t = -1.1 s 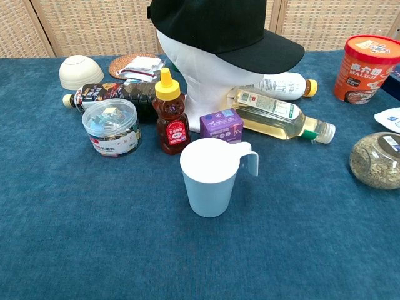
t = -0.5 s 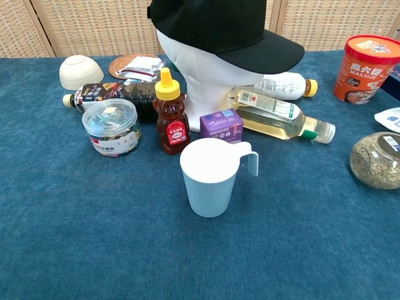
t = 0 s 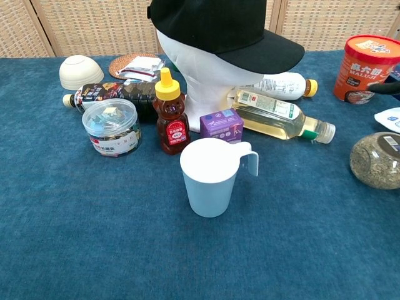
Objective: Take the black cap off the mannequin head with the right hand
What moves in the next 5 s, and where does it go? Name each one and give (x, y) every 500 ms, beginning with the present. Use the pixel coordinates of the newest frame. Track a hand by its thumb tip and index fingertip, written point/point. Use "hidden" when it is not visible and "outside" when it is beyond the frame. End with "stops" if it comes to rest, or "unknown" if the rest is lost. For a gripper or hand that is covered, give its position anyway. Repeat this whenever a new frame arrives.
black baseball cap: (223, 28) (223, 28) (223, 28) (223, 24) (232, 16) (249, 7) (266, 2) hidden (344, 26) (334, 41) (339, 83)
right robot hand: (369, 88)/(398, 7) (305, 87)/(308, 2) (271, 86)/(269, 2) (265, 70)/(265, 16) (274, 50)/(273, 31) (282, 41)/(281, 26) outside outside outside (350, 55)/(341, 34) (351, 93)/(310, 13)

